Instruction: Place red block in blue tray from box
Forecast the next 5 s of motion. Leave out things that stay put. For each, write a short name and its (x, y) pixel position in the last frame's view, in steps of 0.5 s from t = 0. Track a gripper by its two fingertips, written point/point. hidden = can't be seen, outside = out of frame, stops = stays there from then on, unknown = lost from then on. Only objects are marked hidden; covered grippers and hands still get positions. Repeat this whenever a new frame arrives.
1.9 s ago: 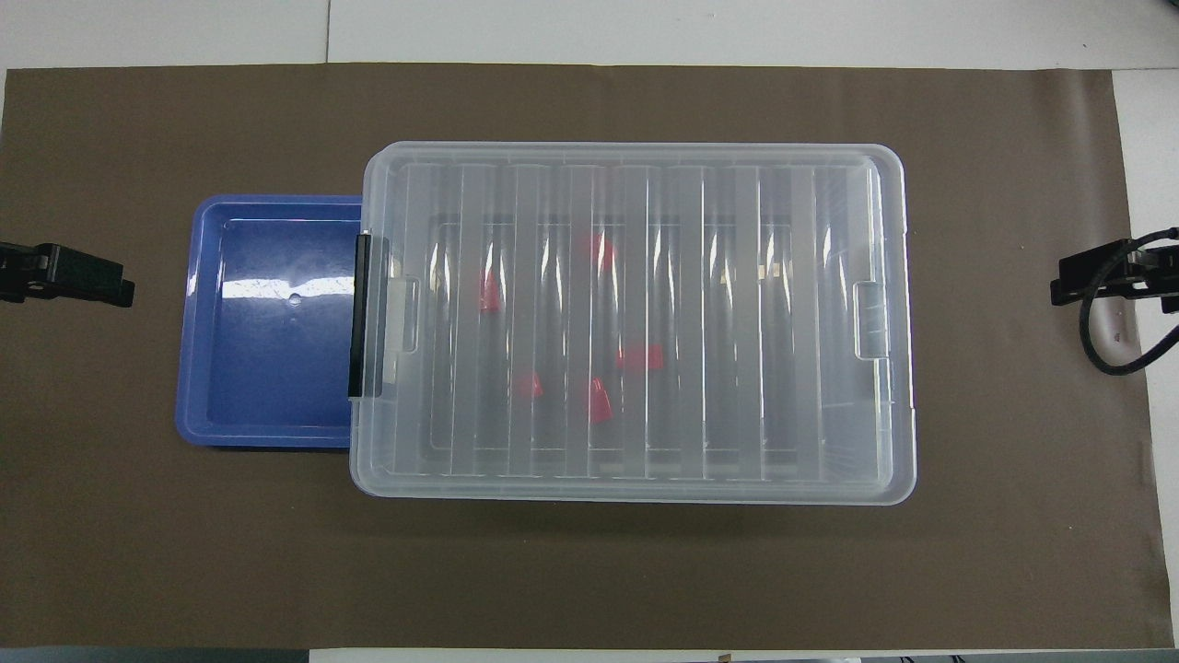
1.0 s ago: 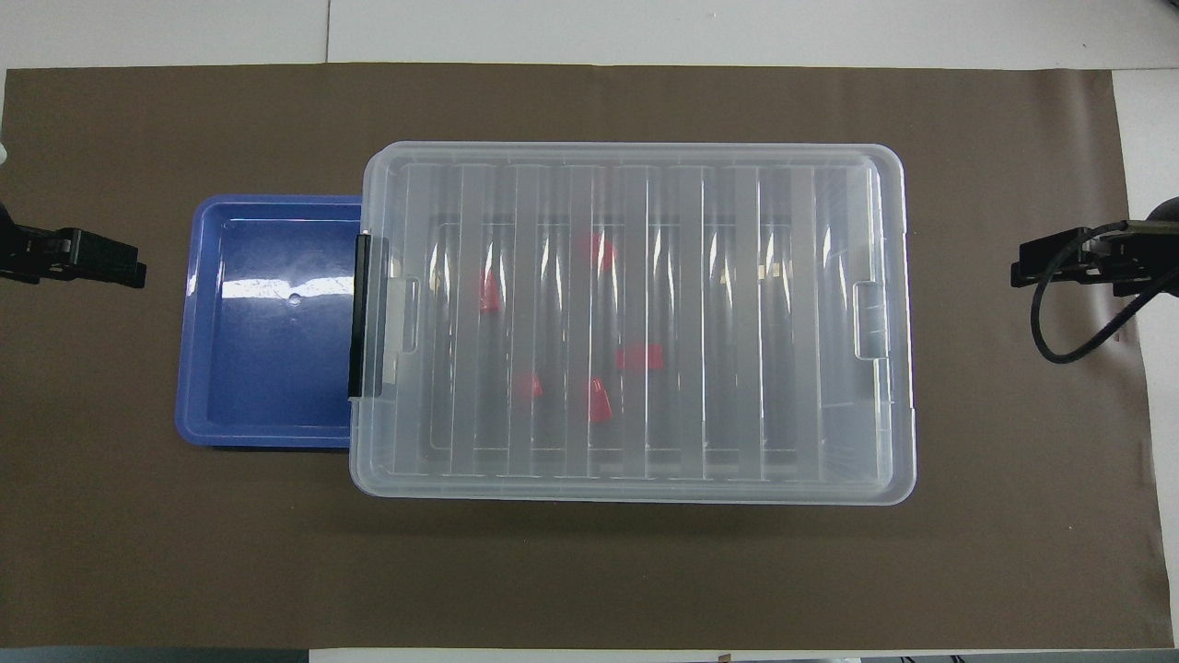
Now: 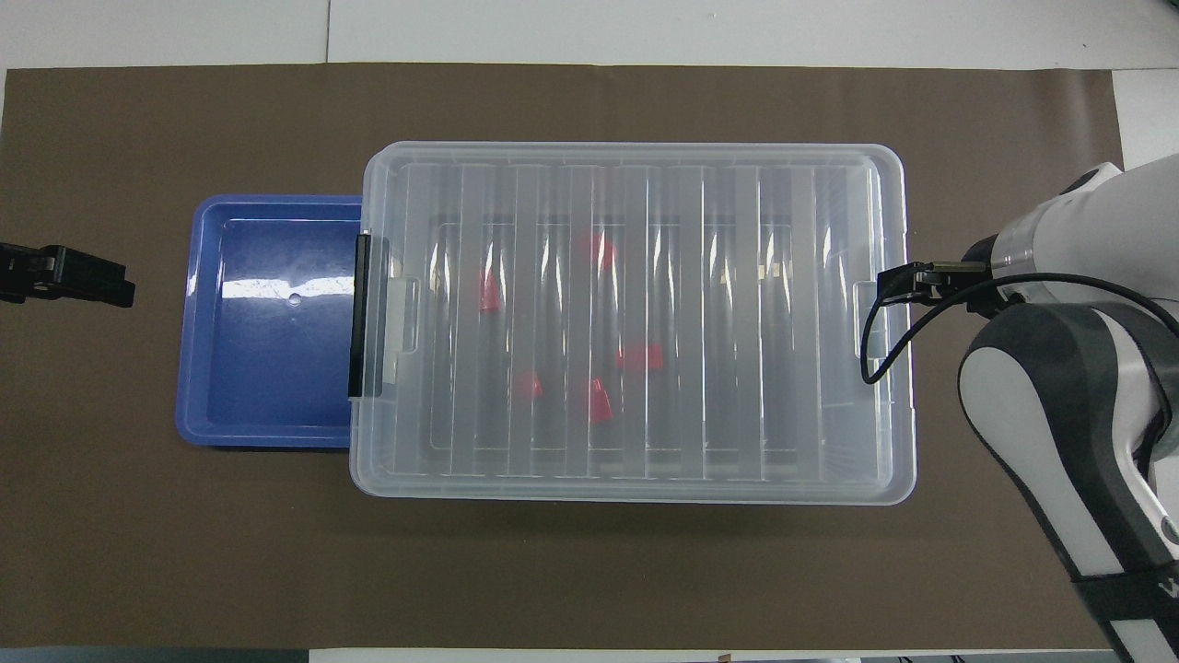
clear ribbed plastic lid: (634, 322) (648, 322) (676, 322) (729, 323) (777, 324) (816, 324) (832, 324) stops
robot's left gripper: (117, 291)/(13, 288) (119, 292)/(16, 288) (116, 294)/(13, 291) (116, 296)/(13, 293) (121, 297)/(19, 293) (199, 302)/(100, 292) (360, 308)/(268, 305) (472, 297)/(393, 303) (503, 294)/(433, 298) (518, 294)/(455, 299) (512, 295)/(457, 298)
robot's right gripper: (963, 305)/(884, 299) (972, 311)/(895, 304) (1012, 307)/(935, 306) (1061, 306)/(984, 308) (1107, 306)/(1030, 312) (1148, 310)/(1070, 319) (1165, 314)/(1087, 323) (1171, 315)/(1093, 324) outside/(1098, 297) outside/(1094, 299) outside/(1091, 300)

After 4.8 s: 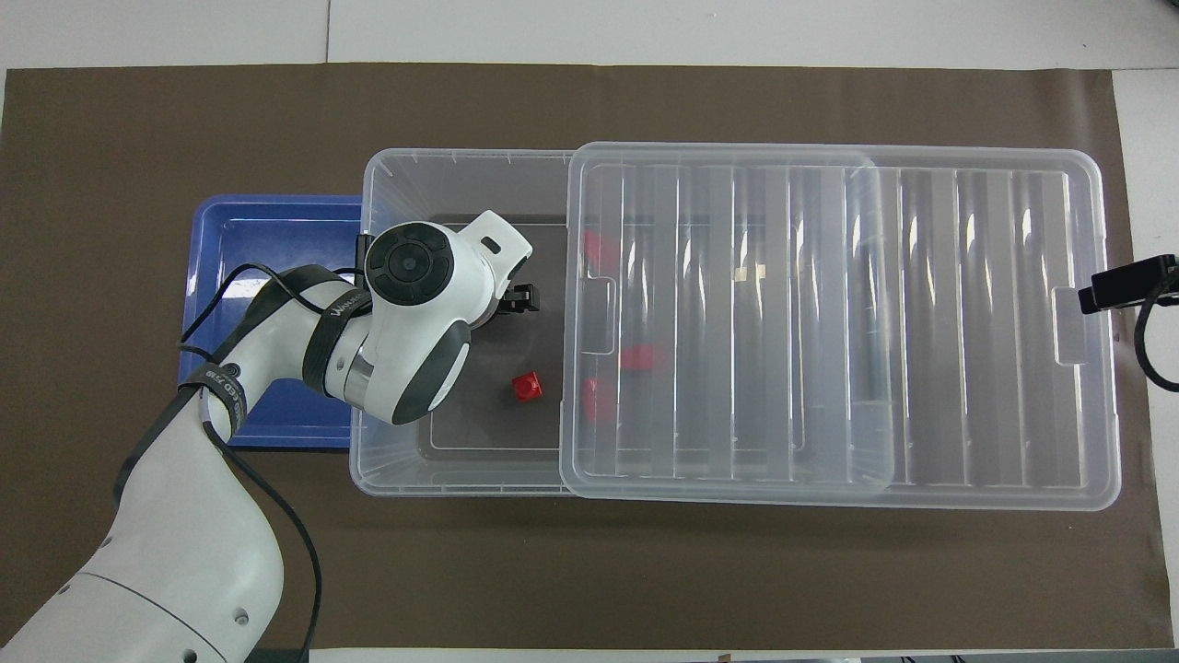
red block: hidden hidden hidden (386, 302) (297, 302) (277, 298) stops
robot's left gripper: (514, 297)/(454, 301) (492, 291)/(469, 293) (470, 289)/(444, 291) (393, 307)/(363, 309) (283, 305)/(254, 306) (290, 307)/(265, 306) (286, 296)/(262, 296) (304, 287)/(237, 286) (255, 263)/(174, 262) (188, 260)/(94, 259) (133, 269)/(33, 272)
robot's right gripper: outside/(1092, 300) outside/(1088, 301) outside/(1086, 304) outside/(1088, 309) outside/(1169, 311) (1123, 309)/(1122, 309) (1104, 310)/(1103, 310) (1102, 309)/(1101, 309) (1130, 302)/(1129, 302) (1127, 309)/(1126, 310) (1090, 304)/(1089, 304)

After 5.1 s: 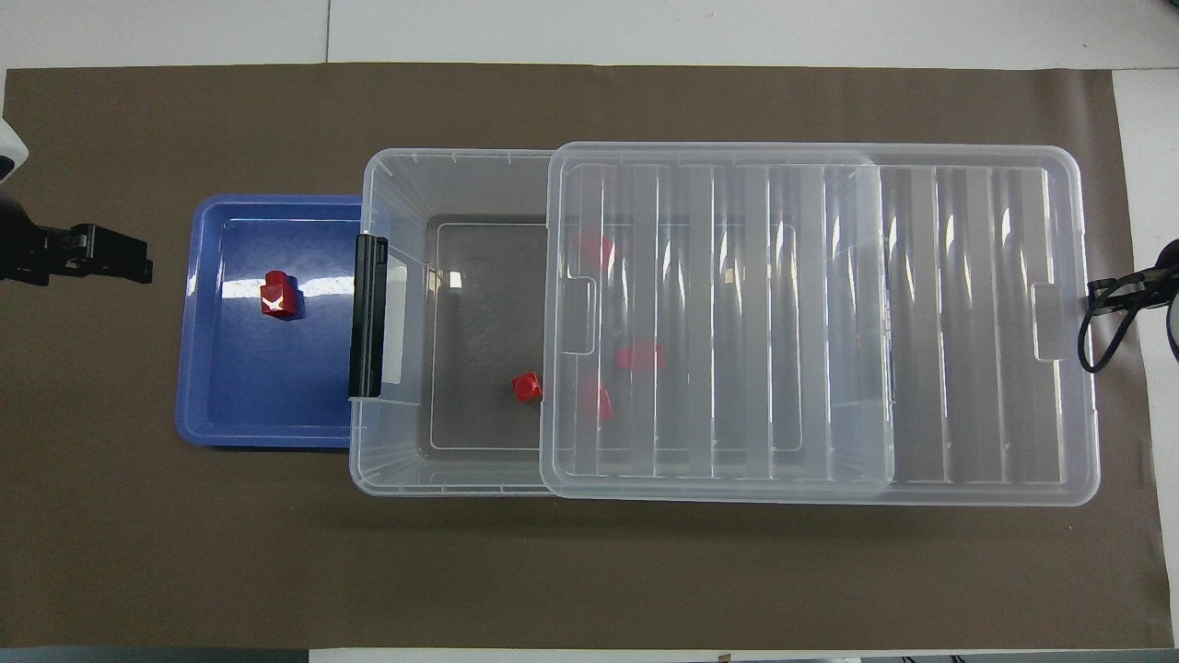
clear ribbed plastic lid: (818, 322) (768, 320) (686, 320) (655, 320) (642, 322) stops
robot's right gripper: (1080, 302)/(1079, 302) (1016, 295)/(1015, 295) (951, 297)/(951, 297) (939, 299)/(938, 299) (920, 301)/(919, 301) (919, 301)/(918, 301) (915, 302)/(915, 302) (918, 300)/(917, 300) (1043, 293)/(1042, 293) (1104, 316)/(1049, 311) (1172, 315)/(1069, 299)

